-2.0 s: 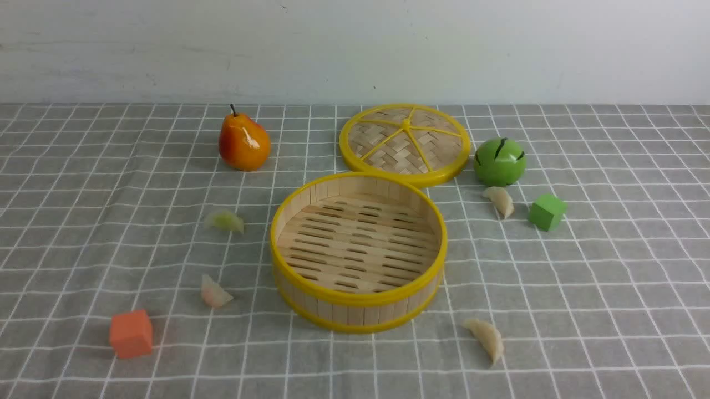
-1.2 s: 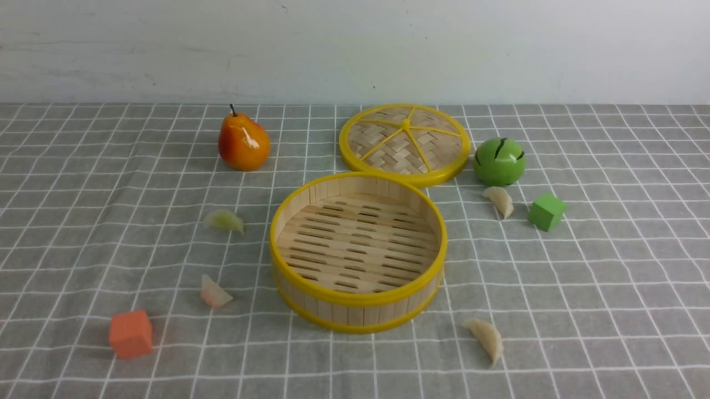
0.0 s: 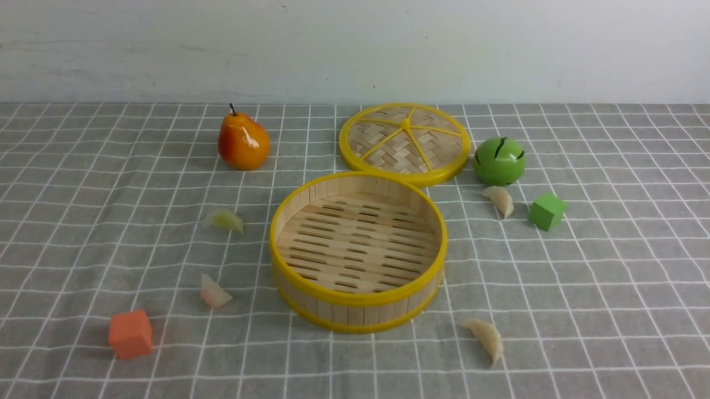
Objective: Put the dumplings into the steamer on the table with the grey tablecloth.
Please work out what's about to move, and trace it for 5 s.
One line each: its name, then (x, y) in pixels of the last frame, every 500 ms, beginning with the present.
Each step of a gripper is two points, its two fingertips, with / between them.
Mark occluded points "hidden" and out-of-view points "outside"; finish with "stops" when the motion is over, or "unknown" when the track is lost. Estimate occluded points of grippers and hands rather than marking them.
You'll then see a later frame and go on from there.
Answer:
pale green dumpling: (225, 222) (225, 222) (225, 222) (227, 219) (229, 217) (226, 214) (230, 217) (283, 163) hidden hidden (338, 216)
robot's left gripper: outside (33, 179)/(33, 179) (195, 202)/(219, 193) (219, 216)/(249, 206) (229, 215)/(237, 212) (234, 177)/(234, 177) (224, 219)/(247, 215) (288, 159)/(304, 159) (338, 219)/(362, 216) (247, 161)/(291, 161) (205, 283)/(241, 274)
robot's right gripper: outside outside (620, 308)/(621, 307) (615, 306)/(618, 305) (610, 303)/(614, 301) (608, 301)/(614, 299) (606, 298)/(612, 295) (604, 296)/(612, 293) (600, 298)/(609, 294) (597, 298)/(607, 294) (589, 300)/(600, 297)

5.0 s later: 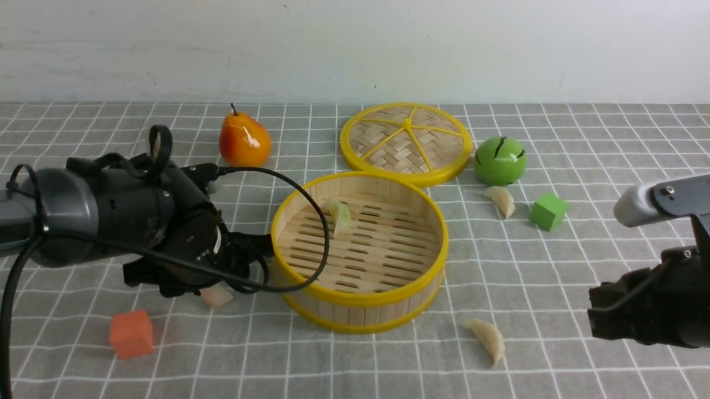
pink dumpling: (214, 293) (212, 297) hidden hidden (338, 258) stops
cream dumpling: (487, 338) (487, 338) (487, 338) (487, 338) (487, 338) (477, 311) (389, 272) stops
cream dumpling: (500, 201) (500, 201) (500, 201) (500, 201) (500, 201) hidden (500, 201) (500, 201) (503, 202) (501, 199) (377, 218)
green cube: (548, 212) (548, 212) (548, 212) (548, 212) (548, 212) hidden (548, 212) (548, 212) (538, 202) (541, 207) (538, 224)
robot's left gripper: (205, 283)/(241, 274) (210, 293)/(225, 290) (316, 205)/(331, 205) (315, 231)/(354, 233) (201, 146)/(207, 146) outside outside (47, 393)/(47, 393) (34, 371)/(34, 371) stops
robot's right gripper: (589, 300)/(600, 297) (588, 300)/(600, 297) (587, 301)/(599, 298) (563, 325)/(599, 317) (488, 335)/(522, 327) (465, 312)/(478, 308) (379, 266)/(392, 259) (418, 177)/(455, 162) (493, 191)/(525, 187) (494, 195)/(506, 193) (366, 208)/(377, 203)

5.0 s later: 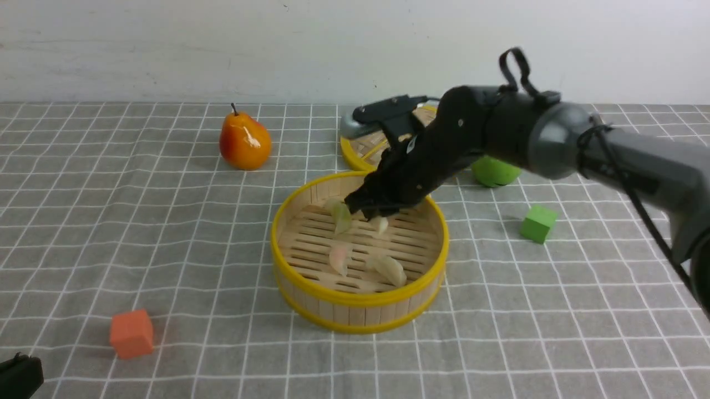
robot's left gripper: (31, 368)/(34, 369) (31, 368)/(35, 370) (30, 368)/(35, 370) (29, 368)/(36, 370) (28, 368)/(36, 370) (26, 368)/(37, 371) (25, 368)/(36, 372) outside outside stops
robot's right gripper: (366, 208)/(377, 203) (392, 113)/(426, 98) (658, 68)/(658, 68) outside outside outside stops

